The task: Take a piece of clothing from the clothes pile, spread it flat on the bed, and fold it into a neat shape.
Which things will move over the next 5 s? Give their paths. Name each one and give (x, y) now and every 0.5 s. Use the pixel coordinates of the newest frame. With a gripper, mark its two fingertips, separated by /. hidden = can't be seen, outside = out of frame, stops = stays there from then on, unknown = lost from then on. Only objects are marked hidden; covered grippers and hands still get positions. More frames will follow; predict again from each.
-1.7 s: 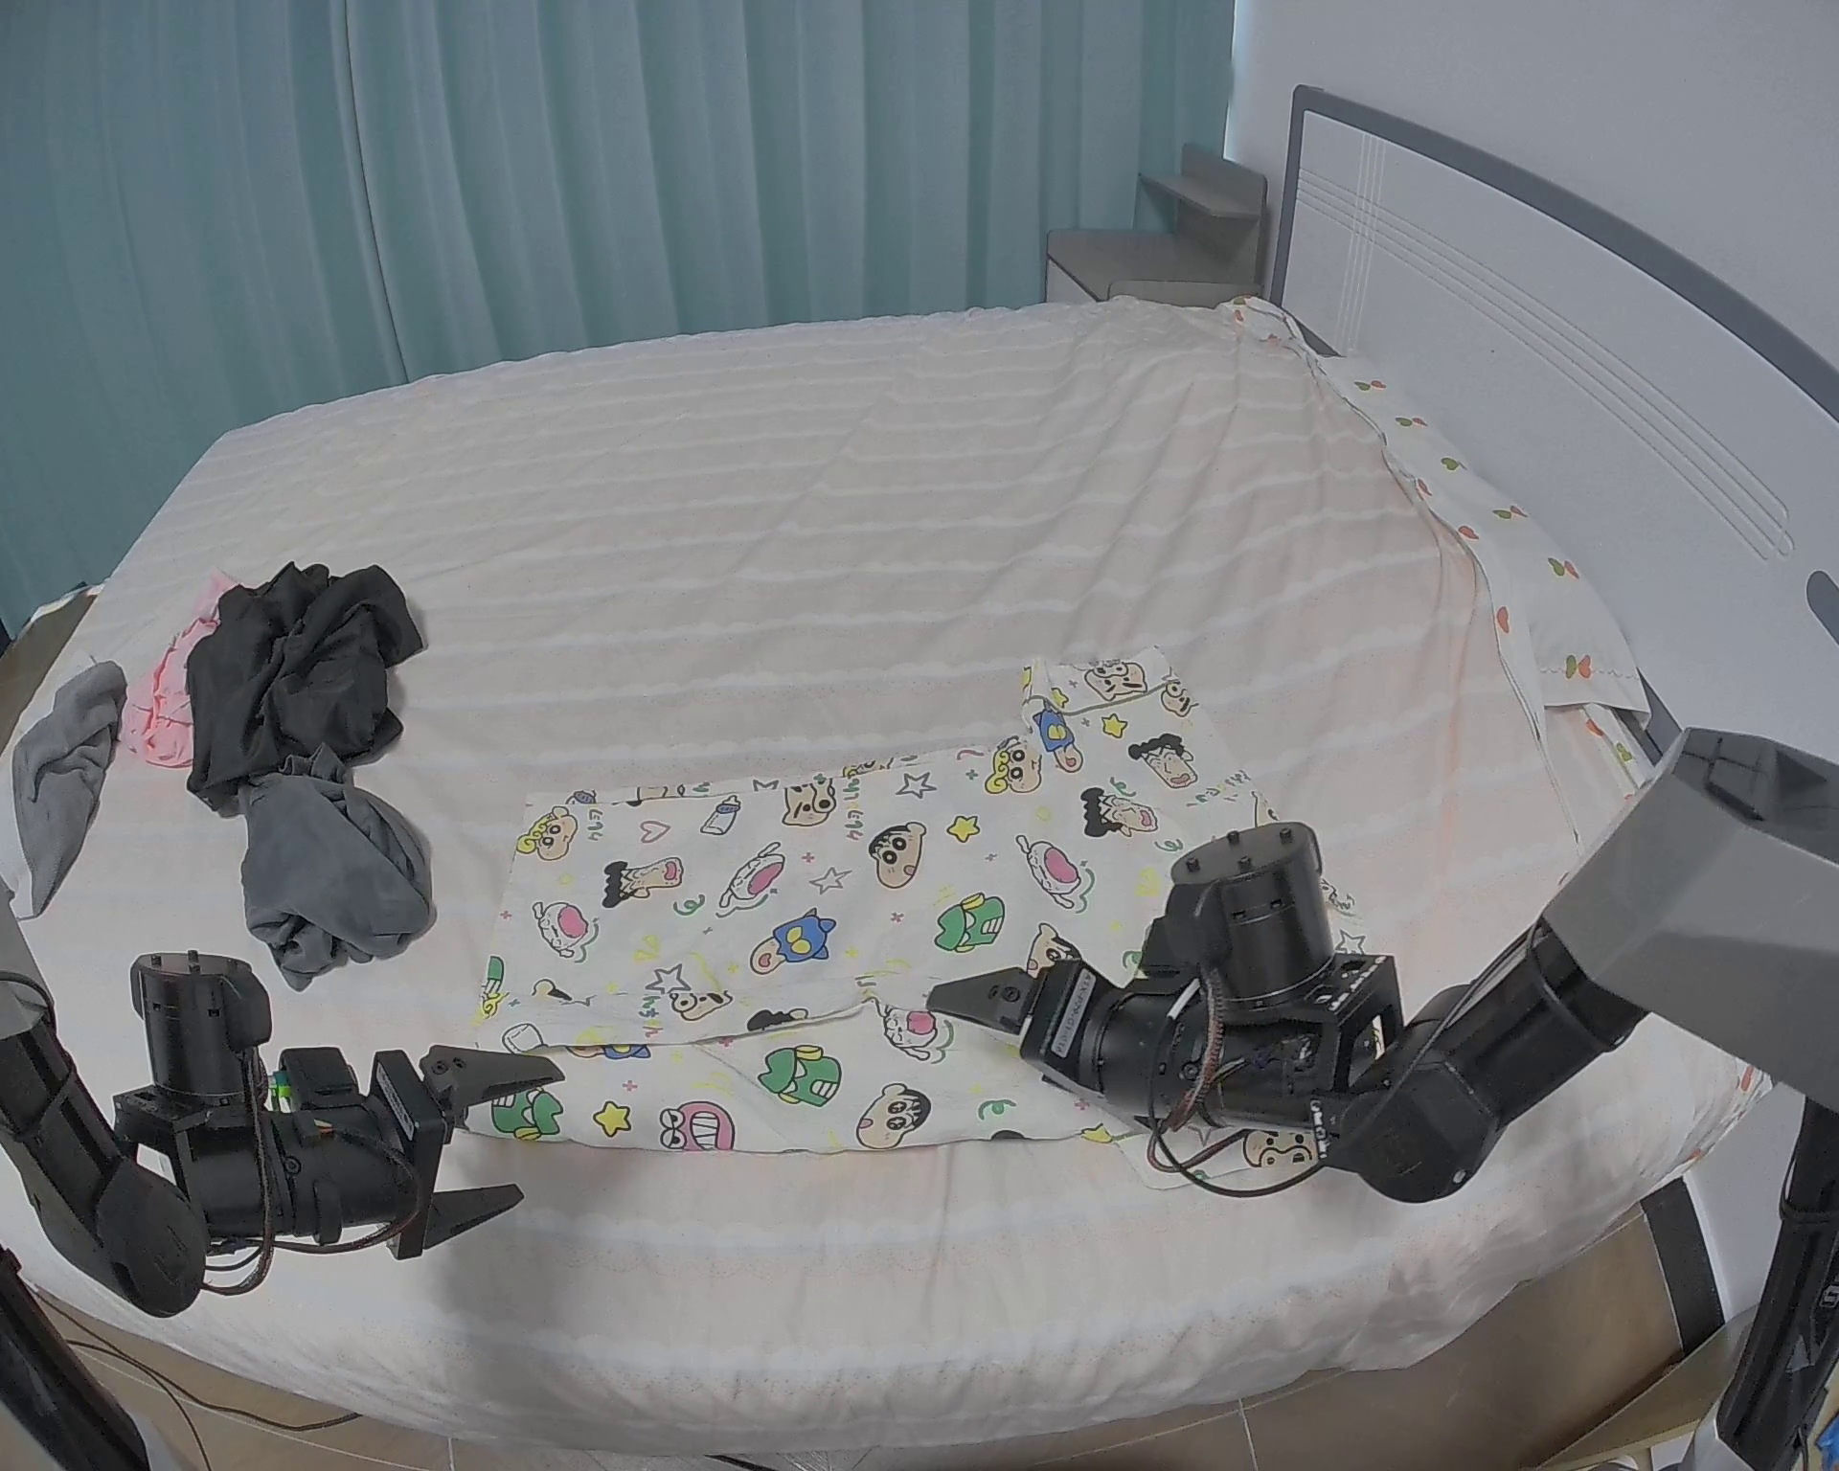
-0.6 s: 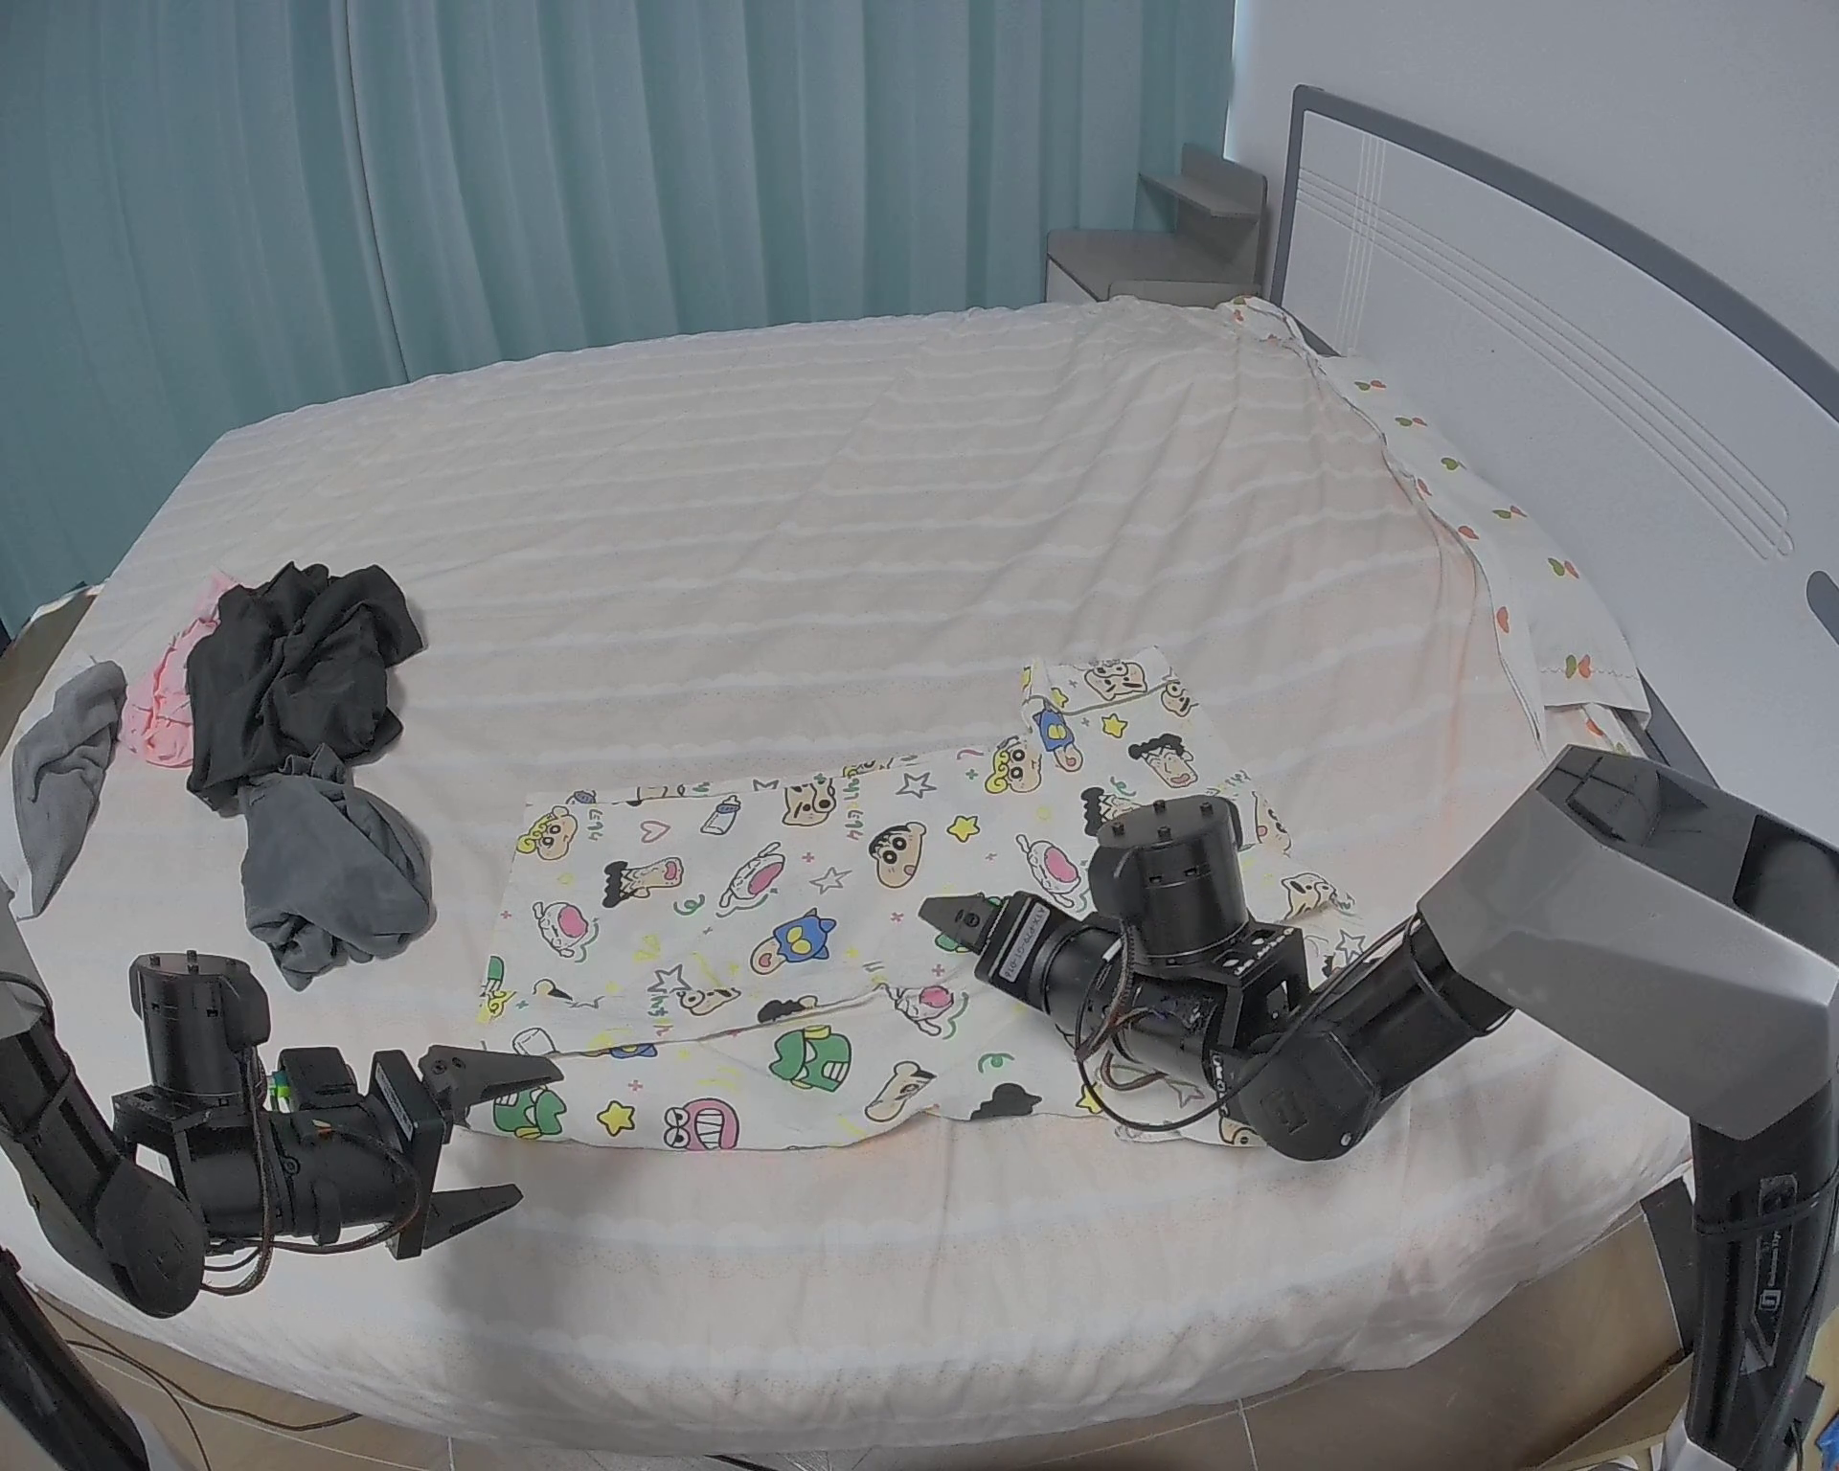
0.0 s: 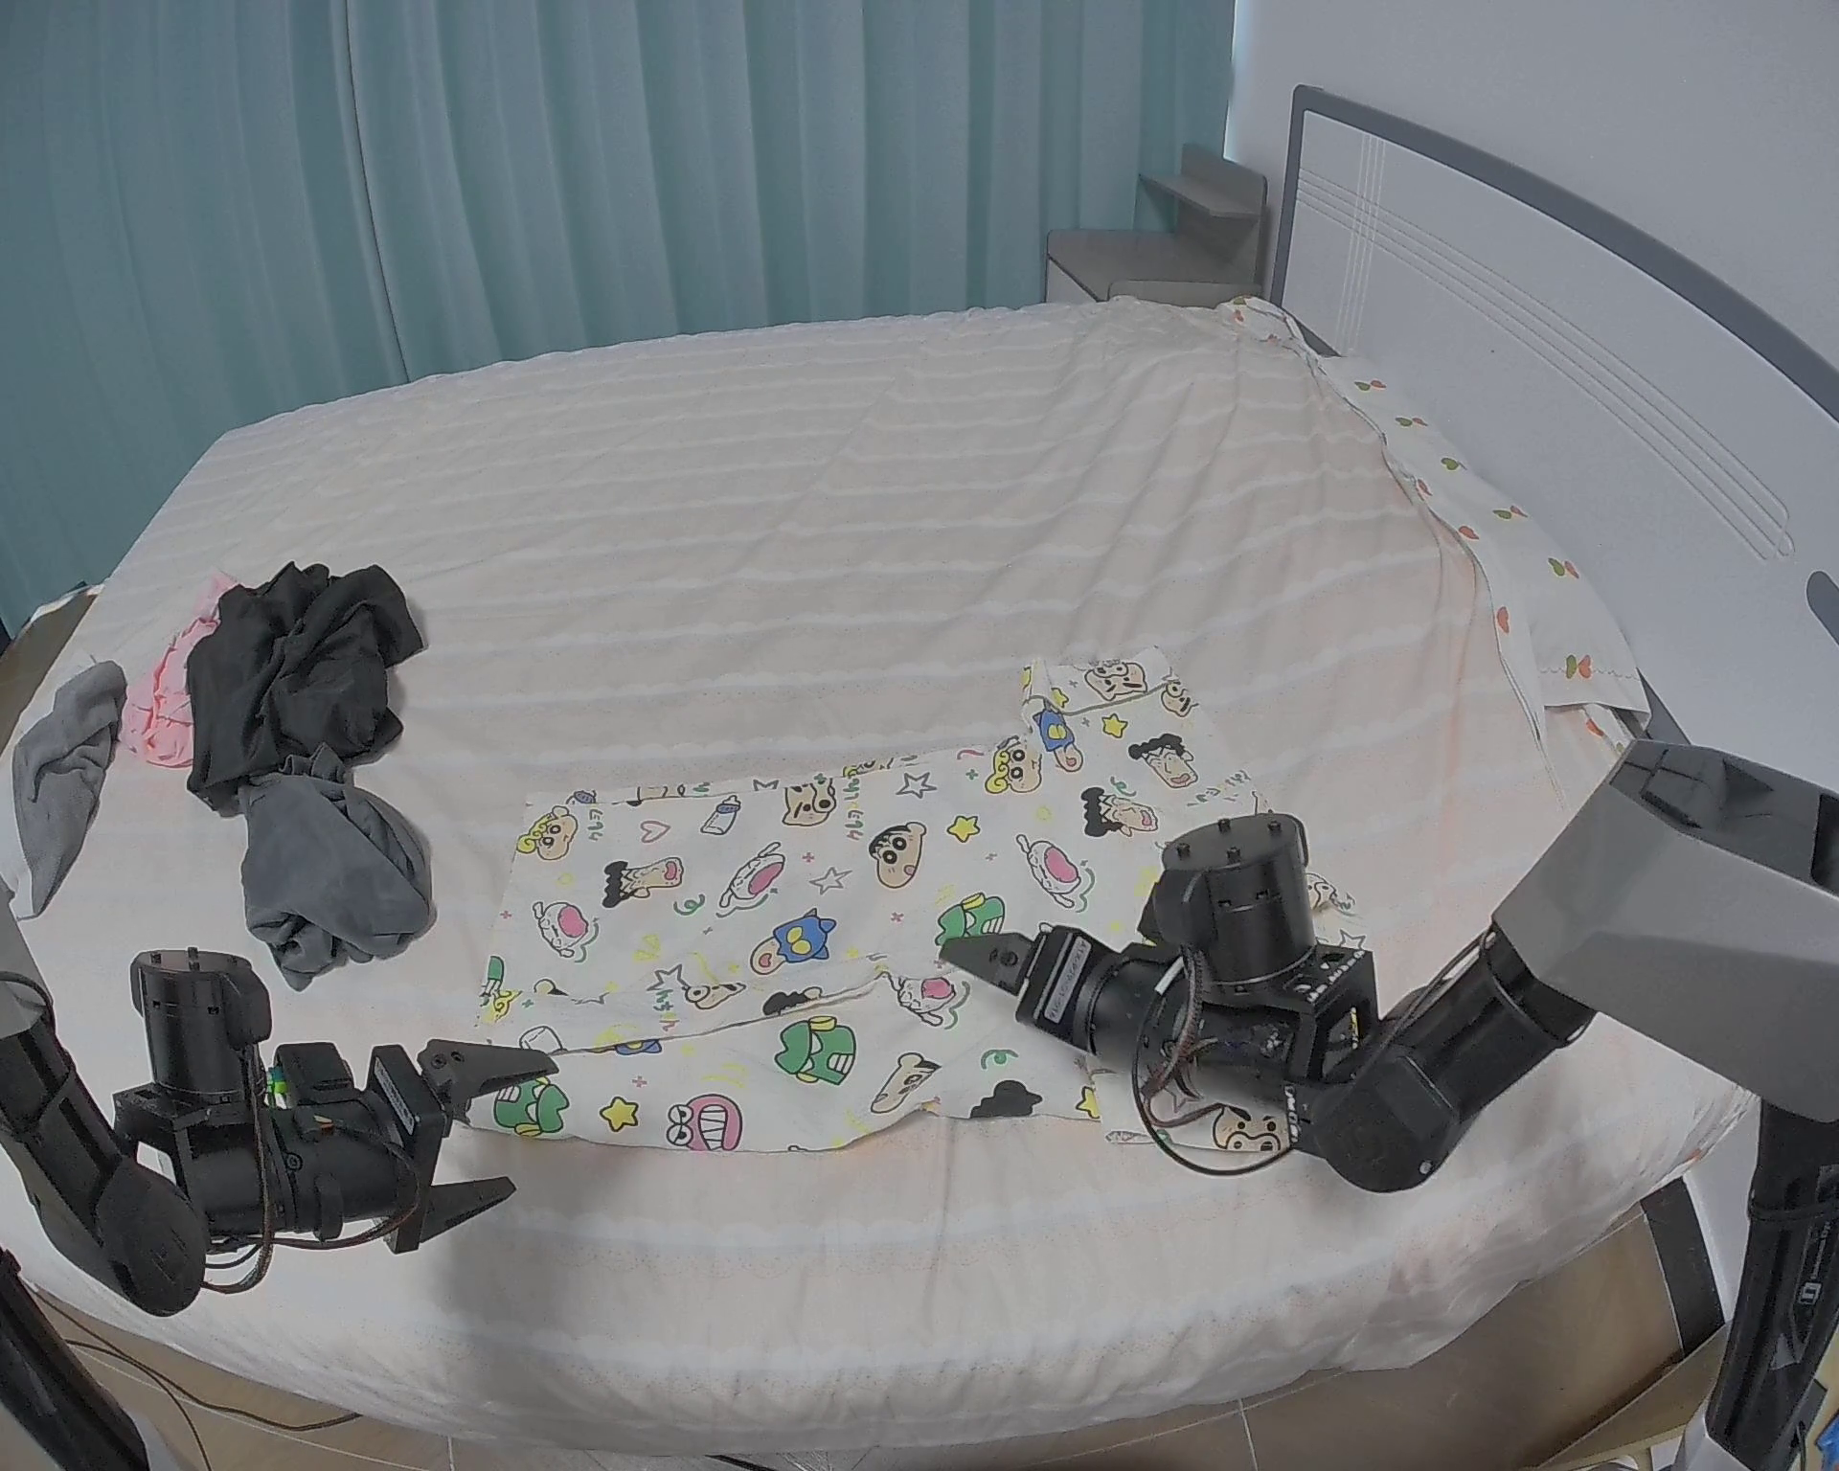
white cartoon-print pajama shirt: (942, 940) (942, 940) (942, 940) (942, 940) (937, 934) (1011, 936) (1046, 944) stops
robot's left gripper: (508, 1179)/(543, 1064) (503, 1120)/(558, 1007) (468, 1045)/(548, 955) (465, 1083)/(552, 999) (492, 1099)/(585, 1020) (484, 1091)/(575, 1010) (583, 1068)/(684, 980) (686, 1091)/(796, 996) (685, 1065)/(791, 971) (671, 972)/(768, 873) (605, 922)/(690, 824)
robot's right gripper: (948, 934)/(1058, 997) (1116, 1009)/(1200, 1063) (1328, 1034)/(1360, 1098) (1324, 1043)/(1356, 1113) (1315, 1053)/(1349, 1122) (1310, 1058)/(1346, 1126) (1305, 1065)/(1342, 1133) (1295, 1075)/(1335, 1142) (1293, 1078)/(1334, 1145) (1286, 1086)/(1329, 1153) (1282, 1092)/(1327, 1158)

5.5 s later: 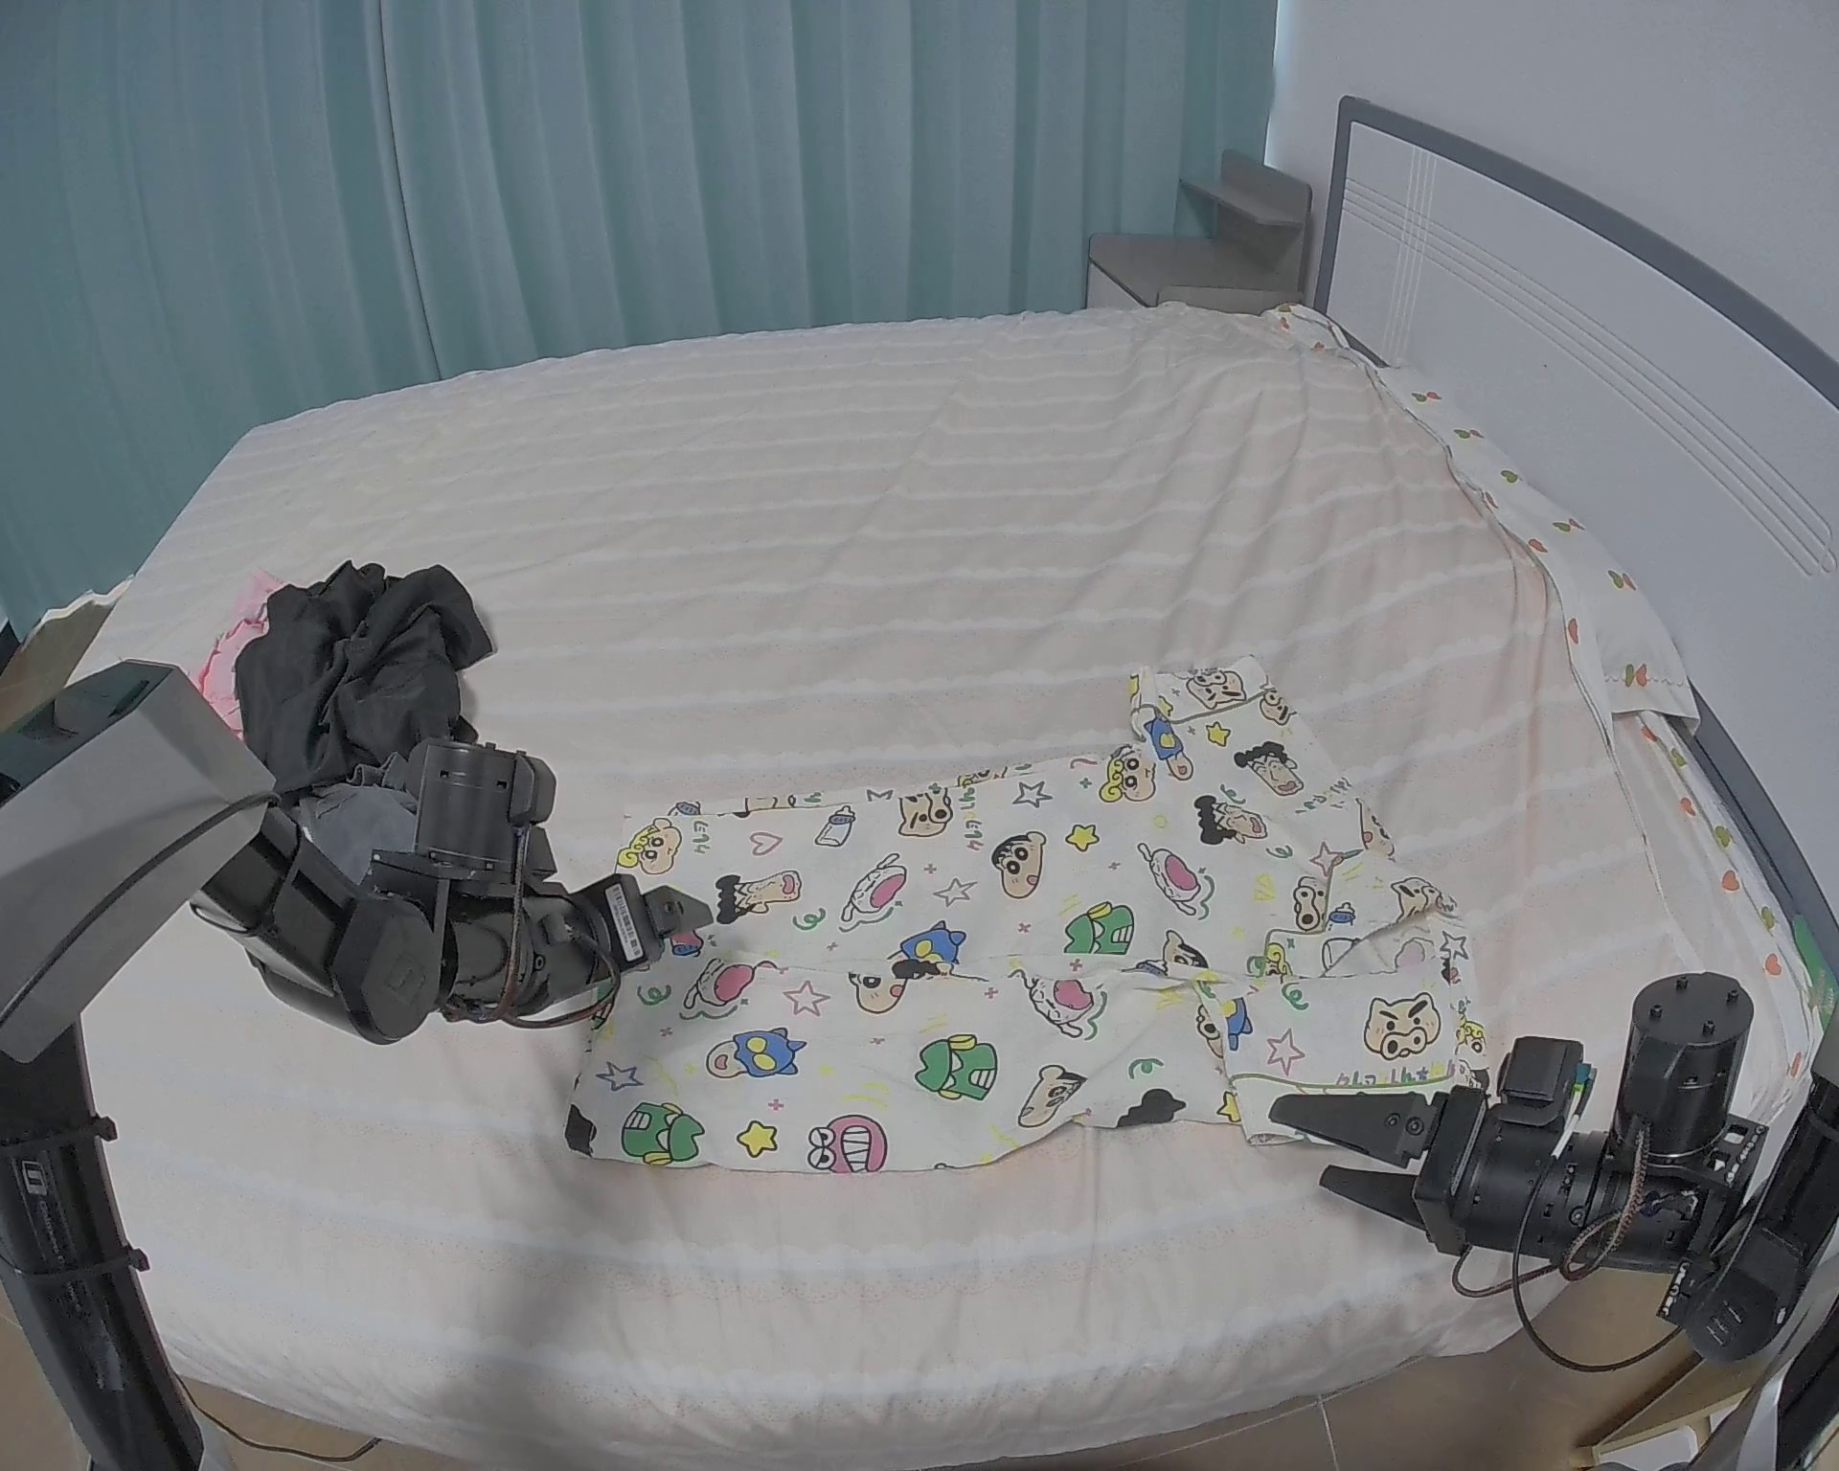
robot's left gripper: (582, 960)/(695, 910) (598, 991)/(710, 949) (623, 999)/(735, 959) (619, 1033)/(731, 995) (657, 1024)/(684, 1015) (653, 1051)/(658, 1049) (629, 1075)/(634, 1073) (610, 1083)/(616, 1082) (593, 1118)/(598, 1118) (586, 1129)/(592, 1129) (534, 1130)/(649, 1106)

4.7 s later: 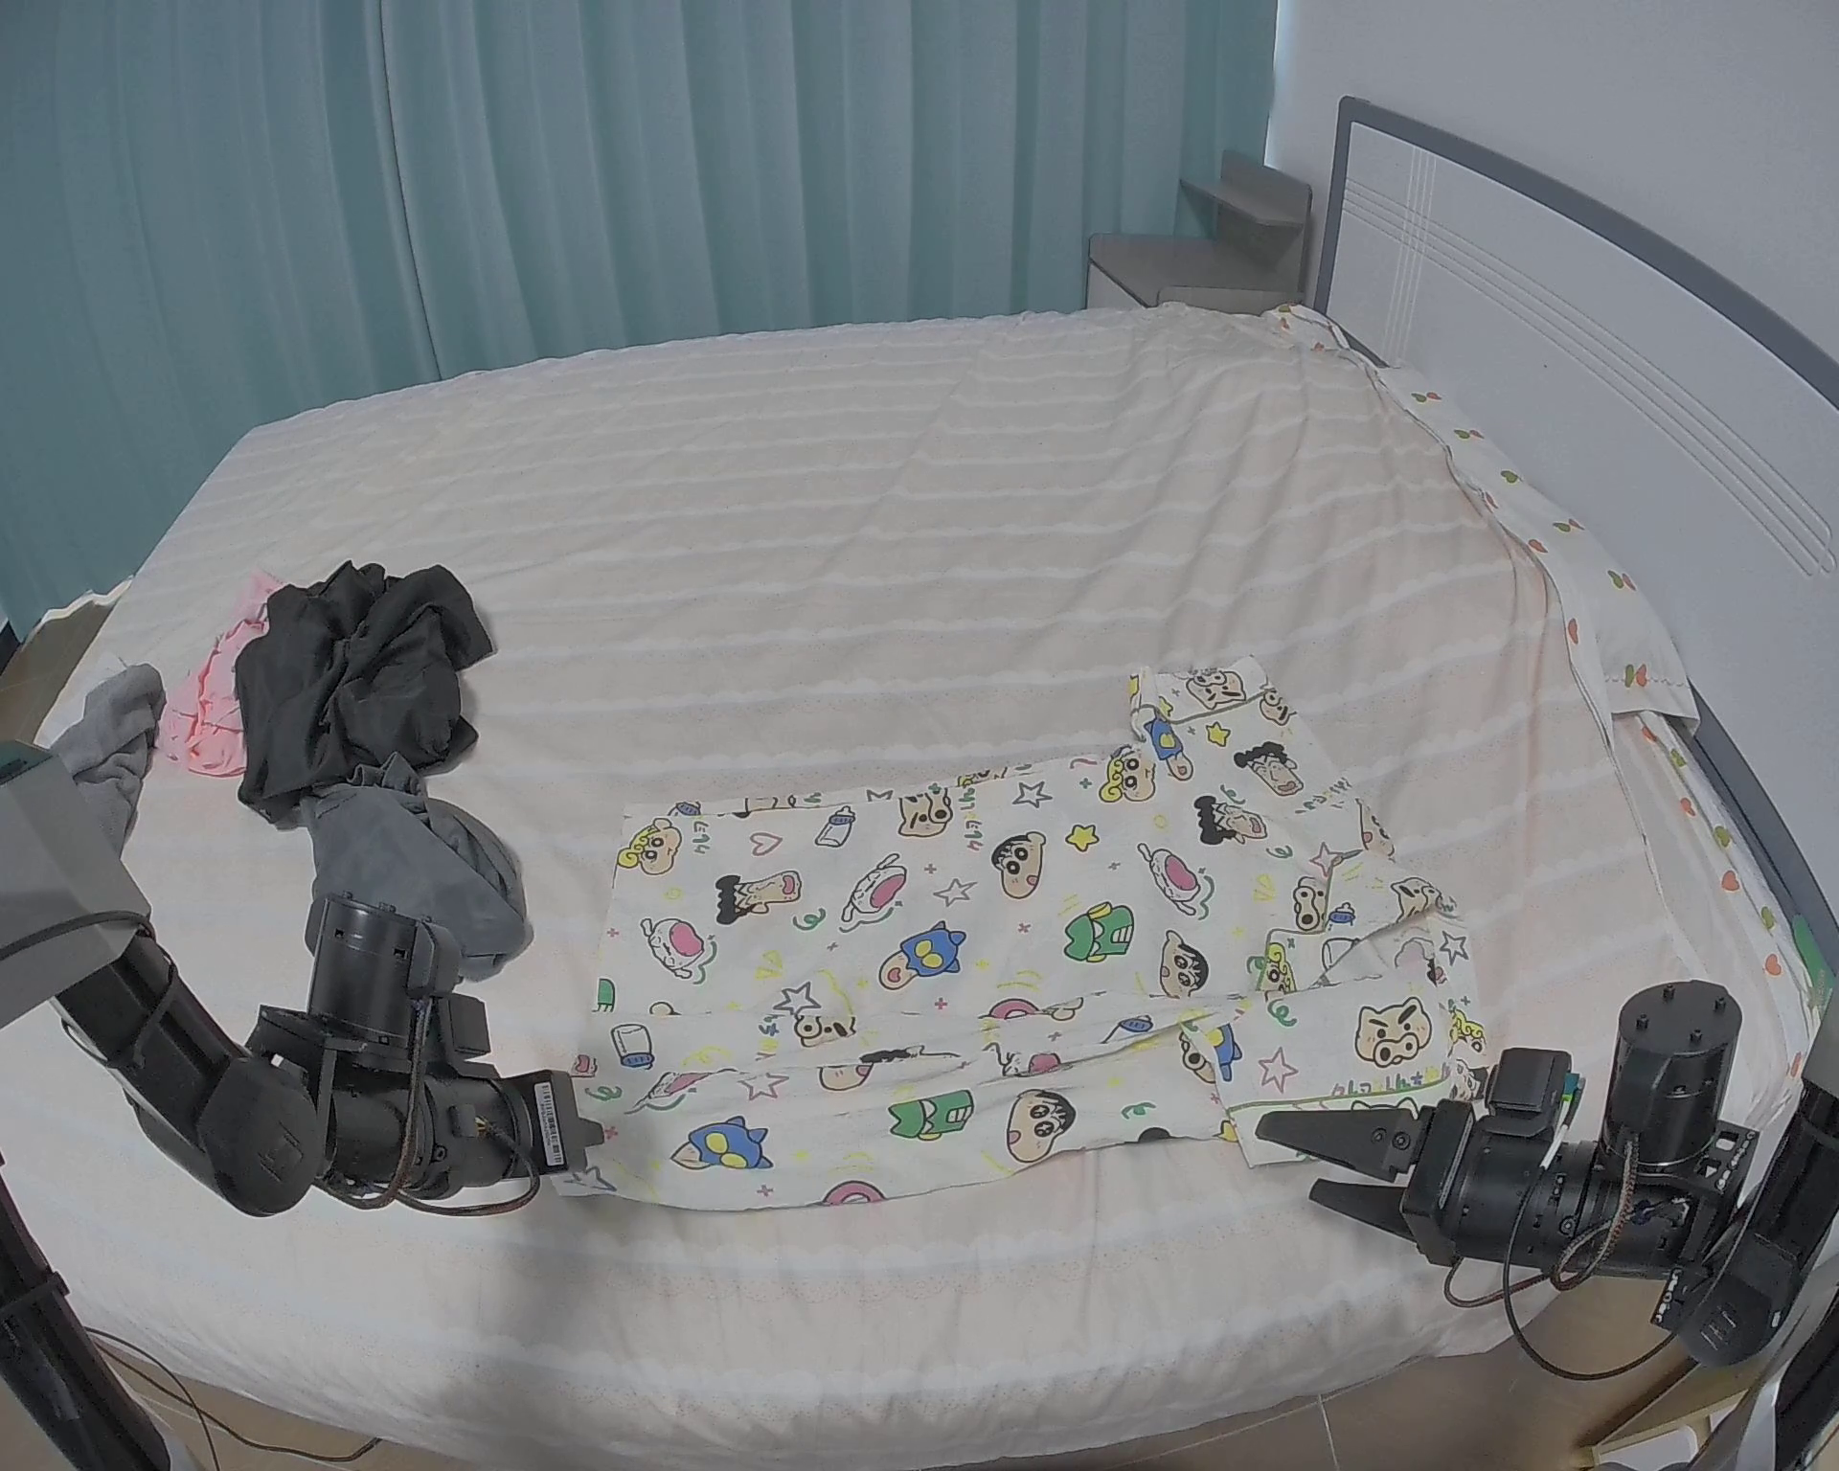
white cartoon-print pajama shirt: (1037, 965) (1031, 971) (1031, 971) (1031, 971) (1031, 970) (1030, 967) (1029, 963) (1029, 961) (1029, 960) (1030, 977) (1031, 1004)
robot's left gripper: (583, 1130)/(594, 1128) (520, 1112)/(634, 1074) (515, 1082)/(596, 990) (527, 1097)/(603, 1002) (535, 1114)/(614, 1024) (537, 1119)/(616, 1028) (537, 1119)/(616, 1028) (538, 1122)/(618, 1032) (544, 1118)/(624, 1027) (556, 1124)/(635, 1030) (562, 1126)/(642, 1032)
robot's right gripper: (1268, 1111)/(1316, 1174) (1316, 1055)/(1373, 1102) (1440, 914)/(1512, 928) (1397, 979)/(1469, 983) (1383, 998)/(1440, 1000) (1415, 971)/(1418, 971) (1412, 921)/(1415, 921) (1409, 906)/(1411, 906) (1388, 924)/(1441, 932) (1411, 907)/(1471, 923) (1415, 905)/(1474, 922)

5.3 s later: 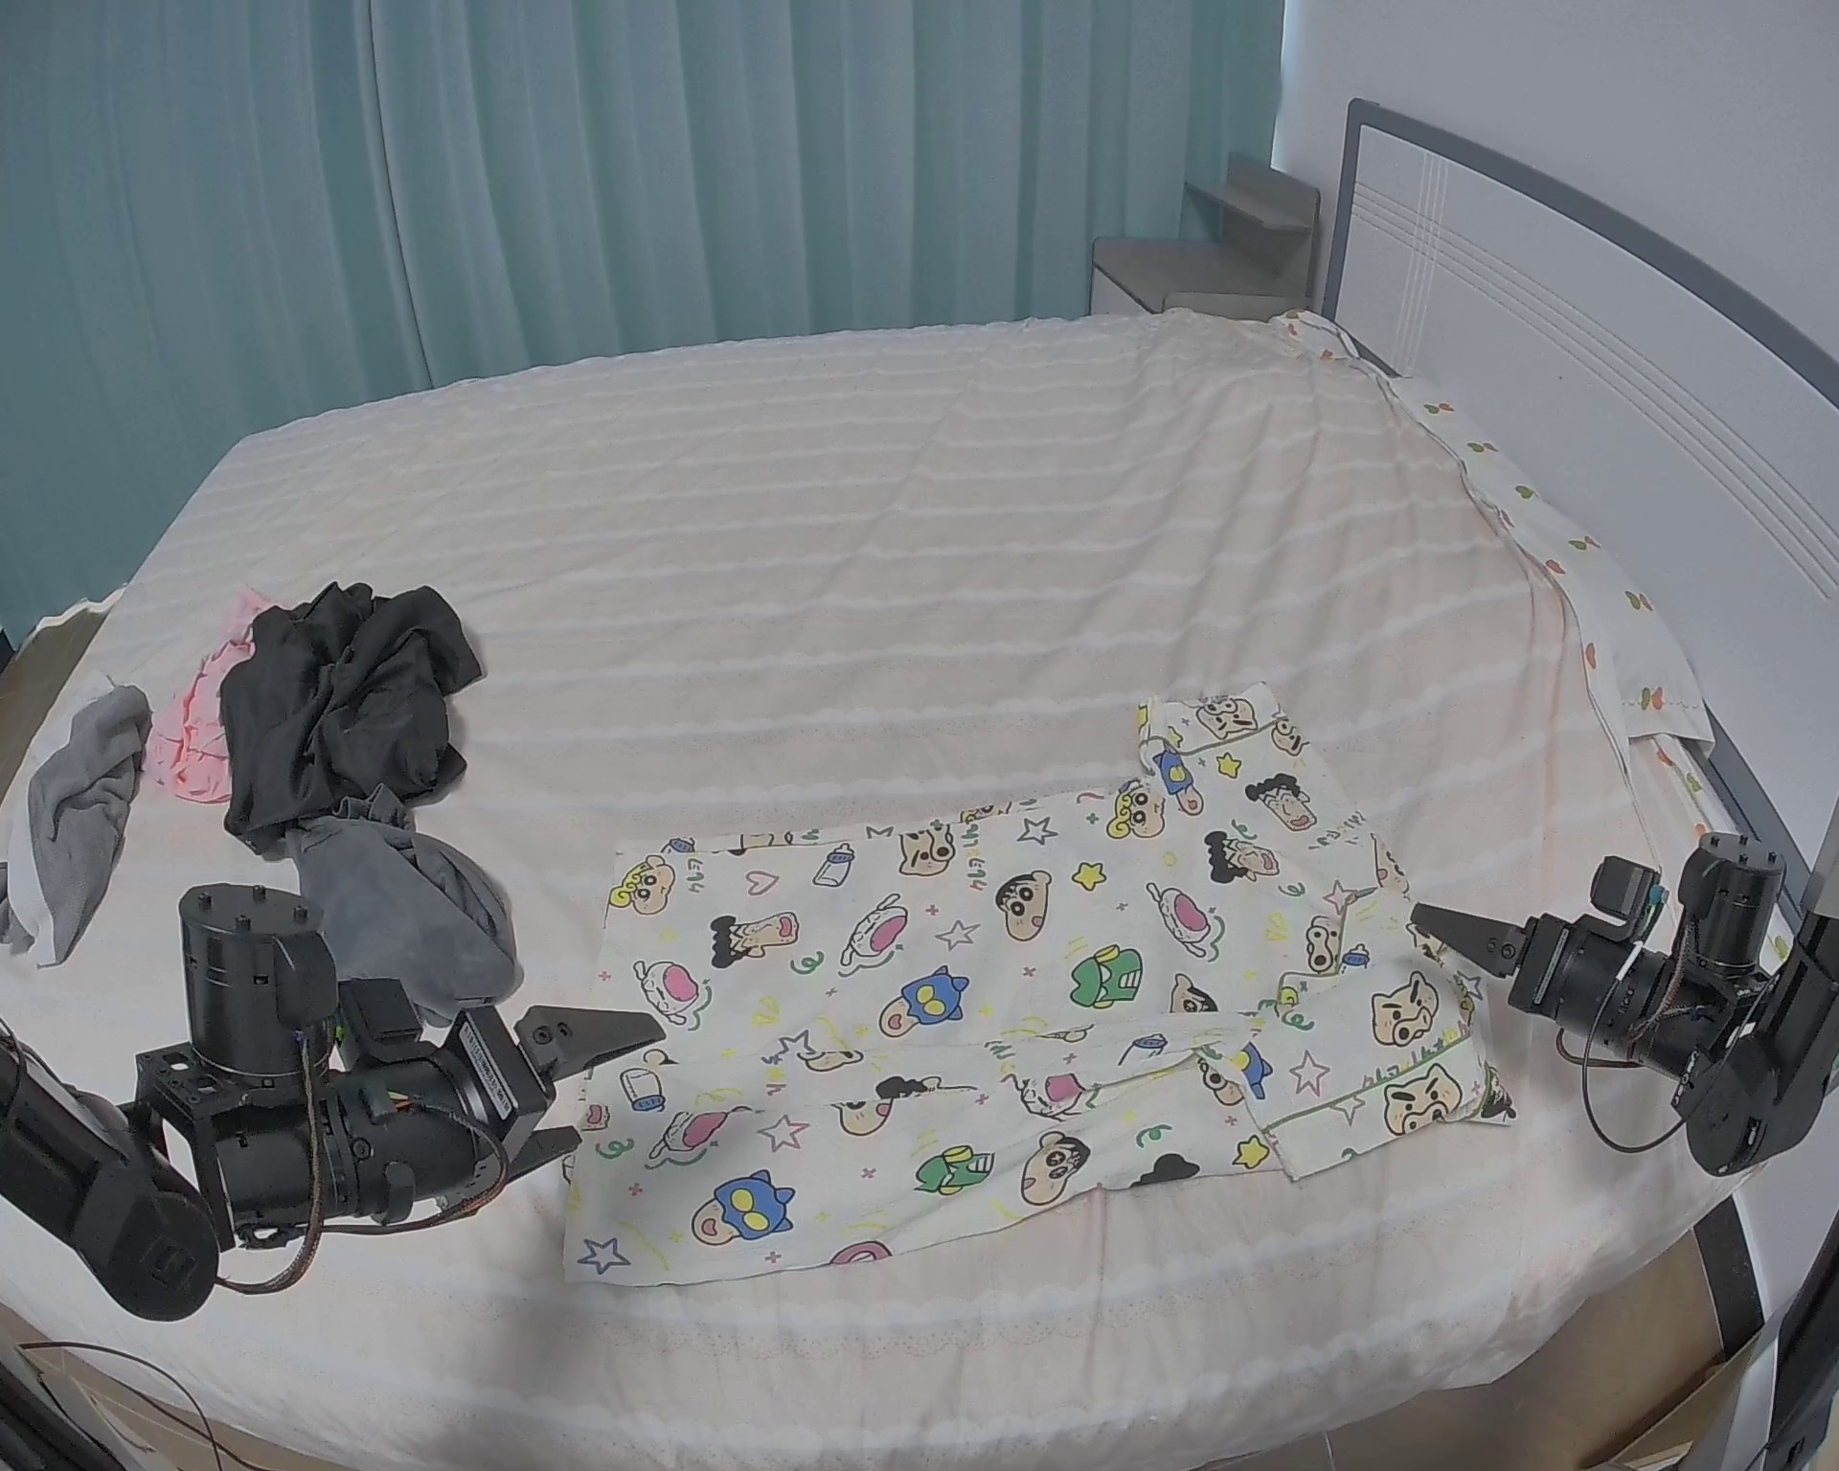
white cartoon-print pajama shirt: (1031, 1006) (986, 1003) (971, 1015) stops
robot's left gripper: (572, 1129)/(646, 1026) (578, 1124)/(653, 1022) (515, 1015)/(612, 941) (478, 909)/(586, 863) (546, 937)/(650, 898) (601, 931)/(624, 923) (583, 916)/(588, 914) (554, 905)/(559, 903) (543, 906)/(548, 904) (539, 895)/(544, 893) (539, 892)/(544, 889)
robot's right gripper: (1420, 899)/(1478, 917) (1421, 898)/(1478, 916) (1423, 893)/(1480, 911) (1420, 897)/(1470, 919) (1424, 893)/(1469, 920) (1421, 891)/(1467, 919) (1395, 807)/(1447, 853) (1320, 730)/(1382, 786) (1253, 740)/(1325, 786) (1201, 766)/(1278, 802) (1238, 780)/(1242, 782)

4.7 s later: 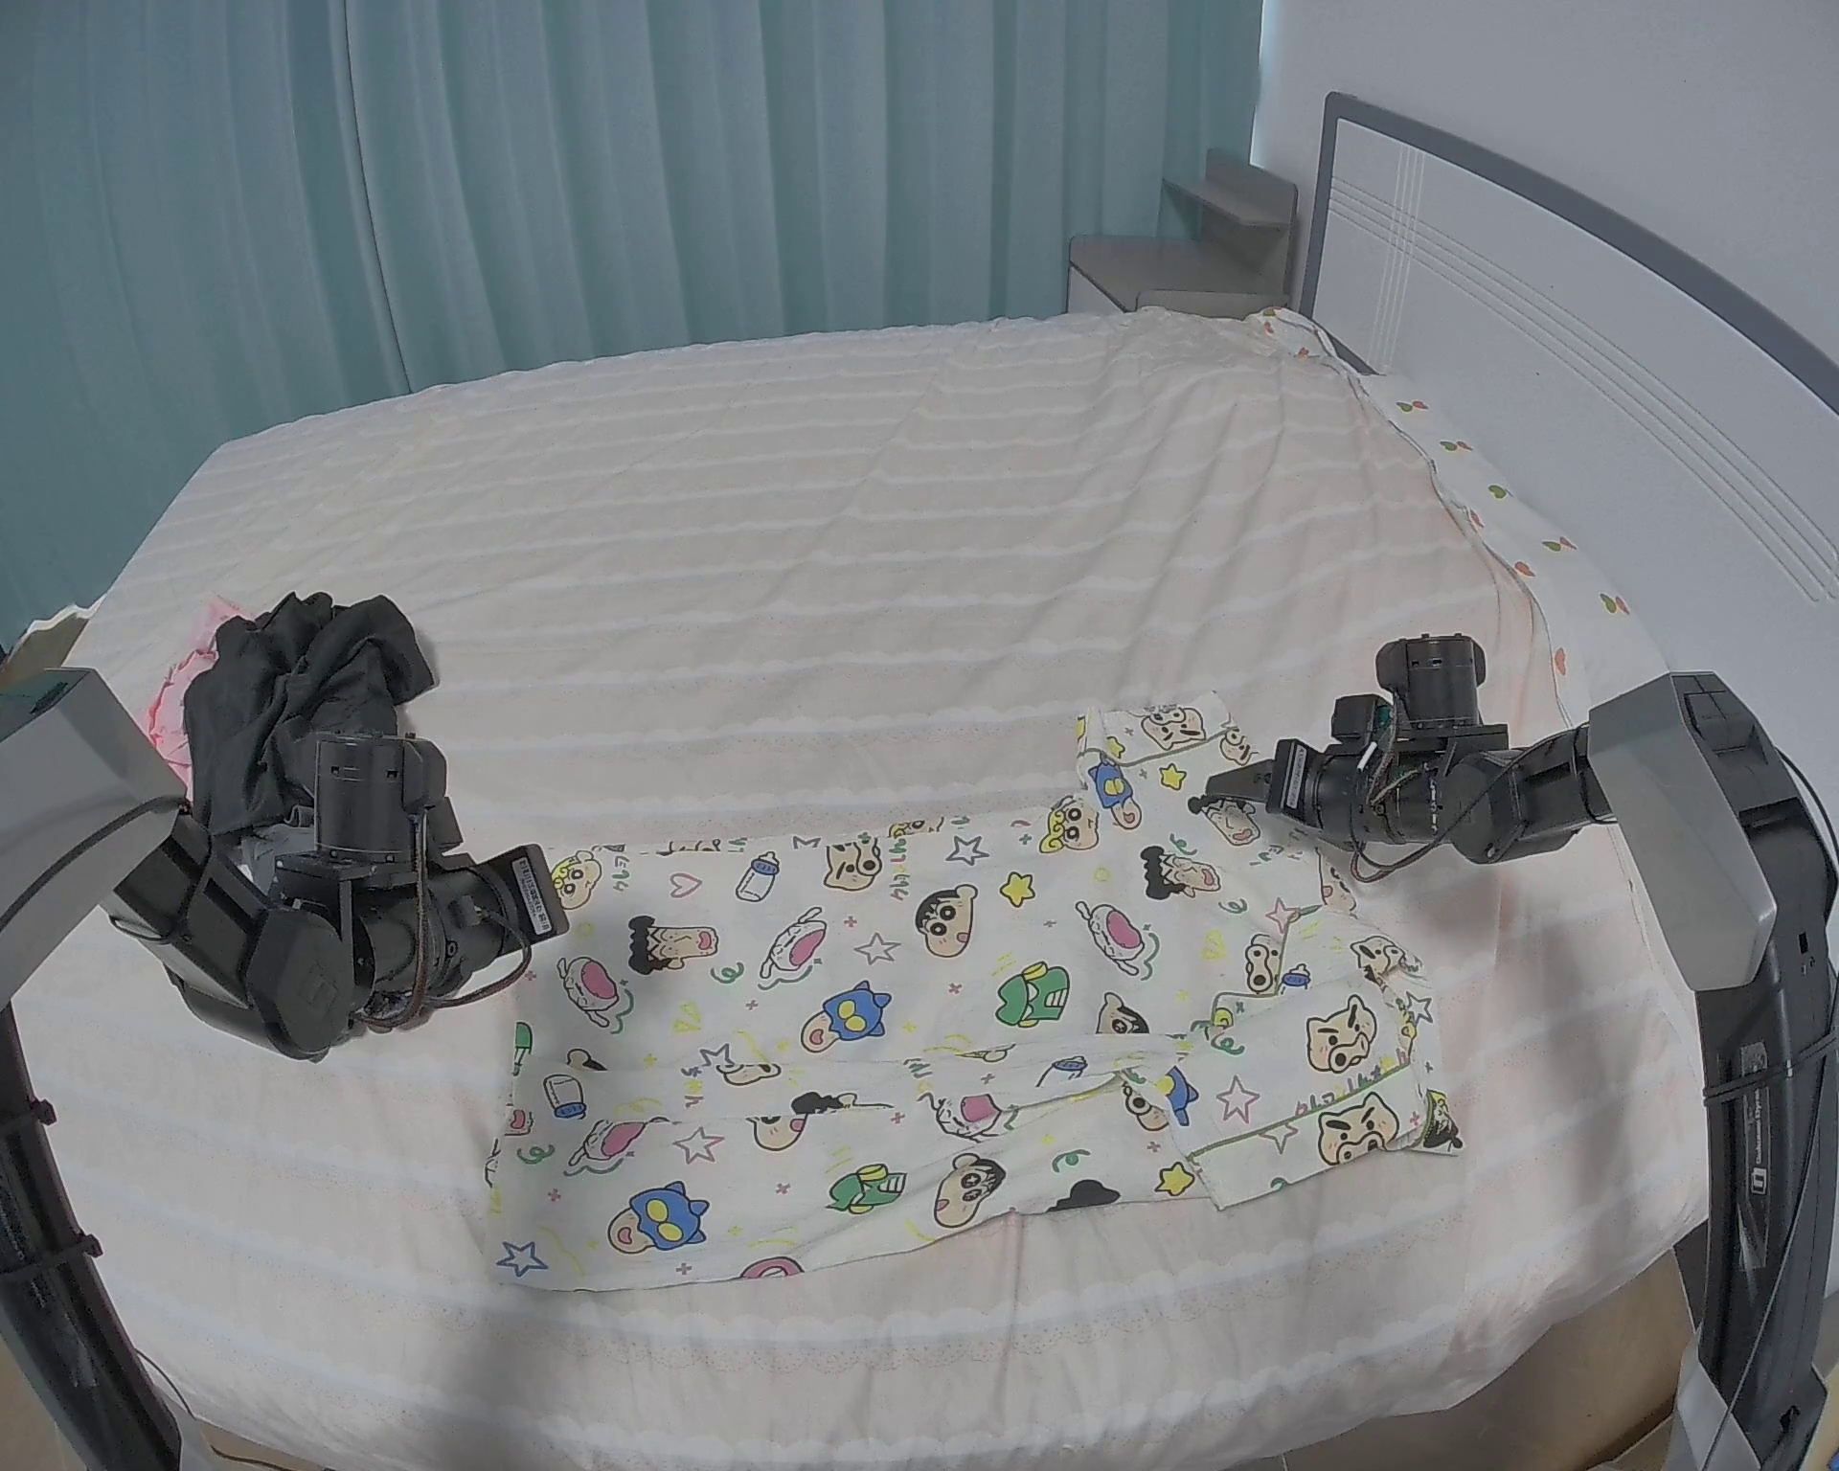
robot's left gripper: (540, 893)/(545, 891) (532, 883)/(537, 881) (518, 836)/(523, 834) (498, 879)/(603, 835) (544, 910)/(644, 868) (600, 894)/(624, 882) (597, 872)/(602, 869) (573, 822)/(577, 819) (567, 806)/(572, 803) (573, 797)/(578, 794) (585, 794)/(590, 791)
robot's right gripper: (1208, 775)/(1256, 796) (1250, 785)/(1253, 787) (1251, 791)/(1254, 792) (1271, 775)/(1274, 777) (1262, 770)/(1265, 772) (1255, 773)/(1259, 775) (1259, 759)/(1262, 760) (1284, 723)/(1287, 725) (1272, 753)/(1276, 755) (1195, 756)/(1264, 801) (1197, 794)/(1208, 800)

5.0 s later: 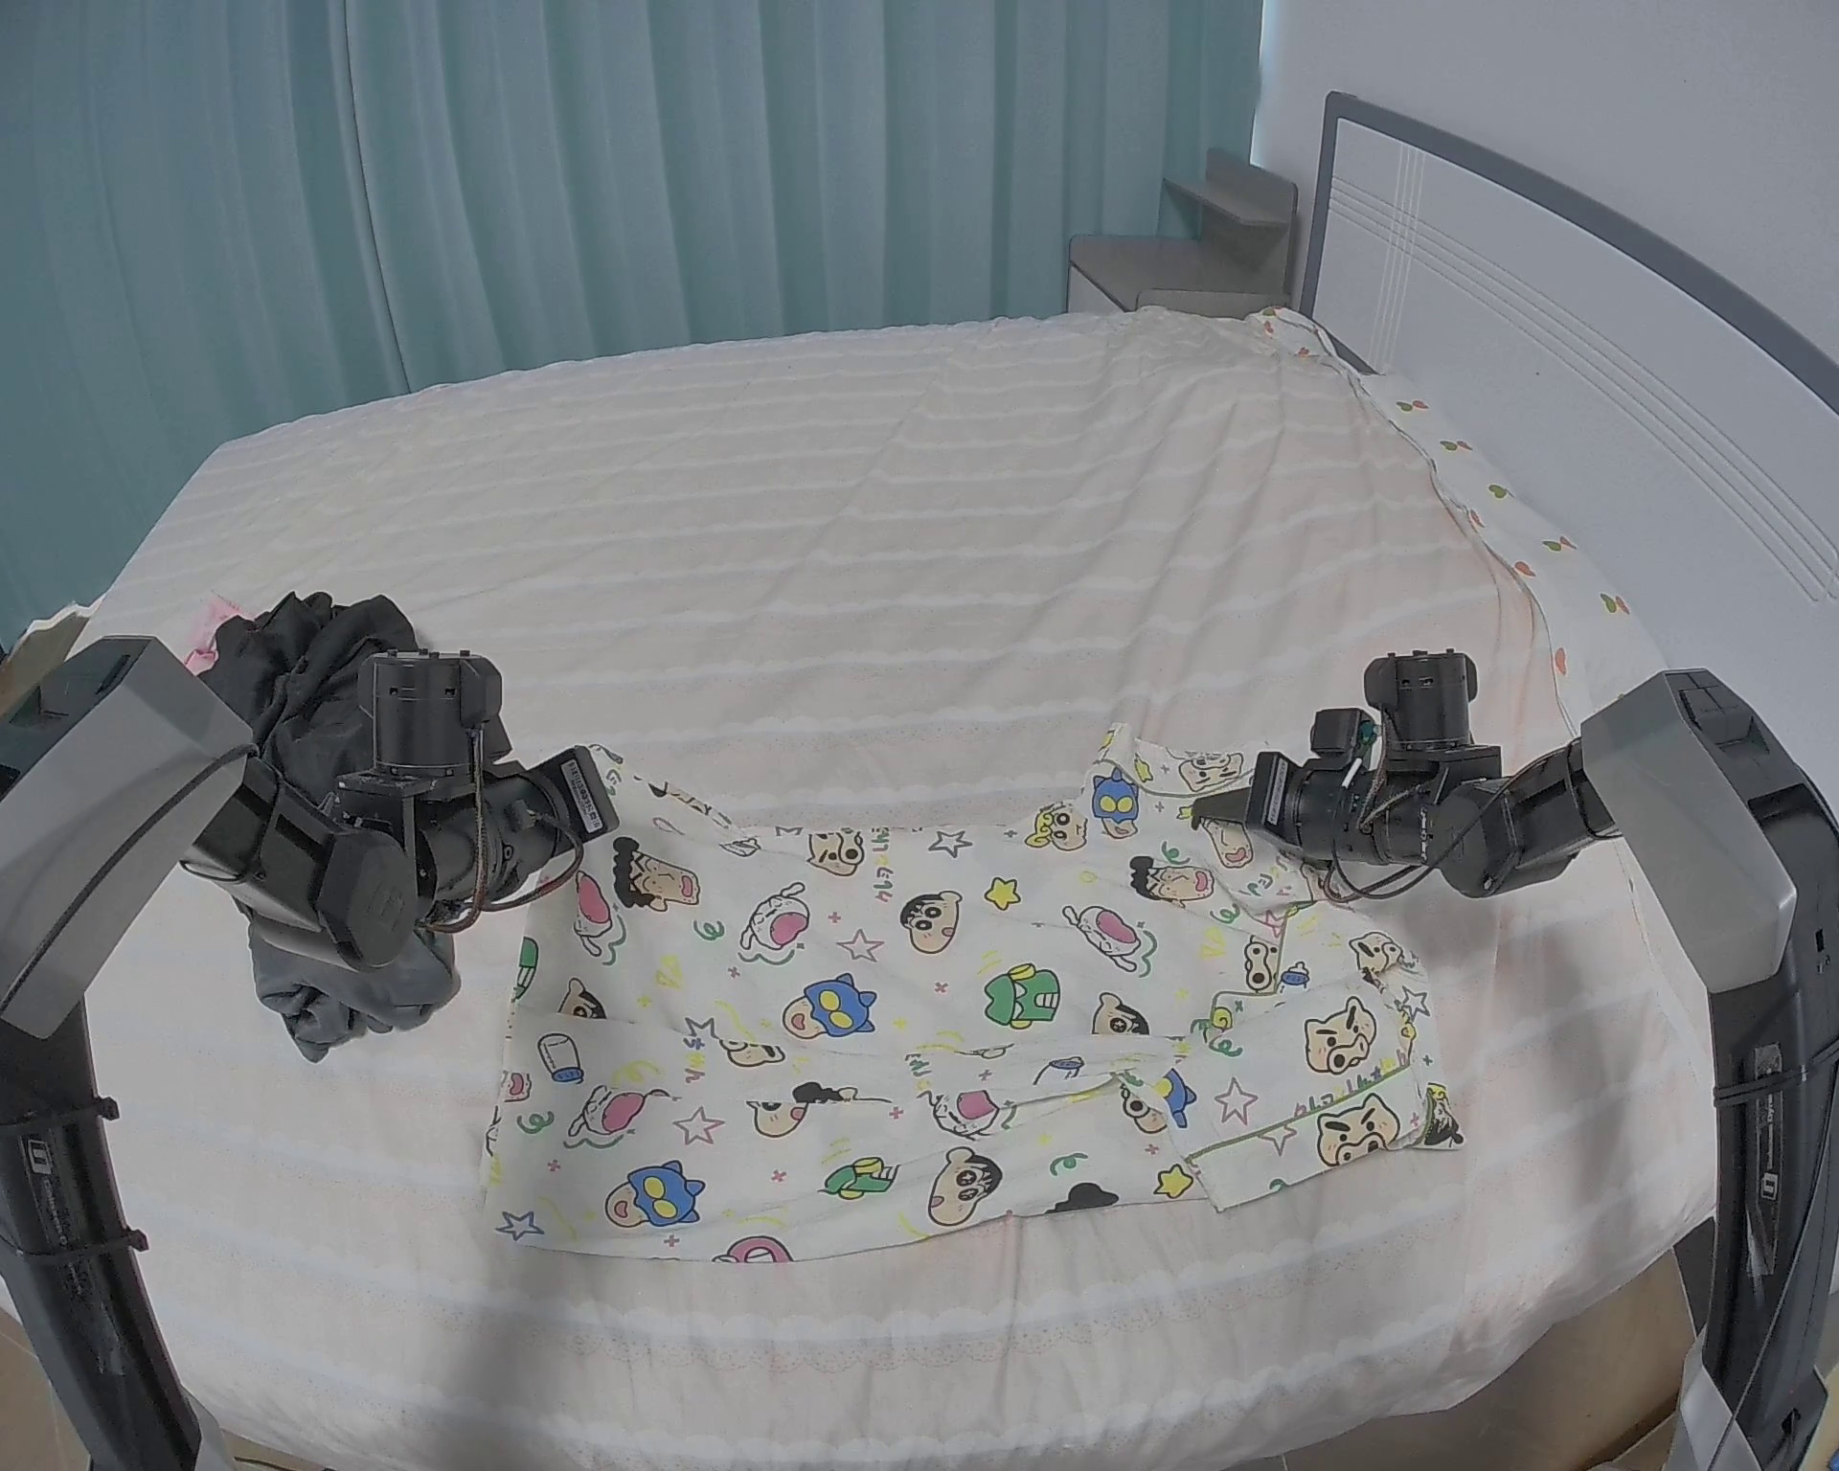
white cartoon-print pajama shirt: (951, 1000) (946, 1000) (942, 1006) (946, 1040) (963, 1078) (979, 1094) stops
robot's left gripper: (585, 794)/(590, 791) (565, 780)/(571, 778) (546, 792)/(551, 790) (533, 875)/(539, 874) (540, 971)/(546, 970) (541, 1066)/(547, 1066) (543, 1088)/(554, 1087) (489, 1151)/(610, 1145) (427, 1162)/(541, 1146) (368, 1120)/(459, 1072) (377, 1050)/(418, 939)
robot's right gripper: (1197, 794)/(1208, 800) (1239, 775)/(1242, 778) (1266, 767)/(1269, 769) (1290, 845)/(1293, 846) (1301, 926)/(1304, 927) (1308, 971)/(1311, 971) (1313, 989)/(1317, 989) (1304, 989)/(1365, 996) (1375, 948)/(1433, 963) (1389, 850)/(1441, 888) (1252, 800)/(1318, 854)

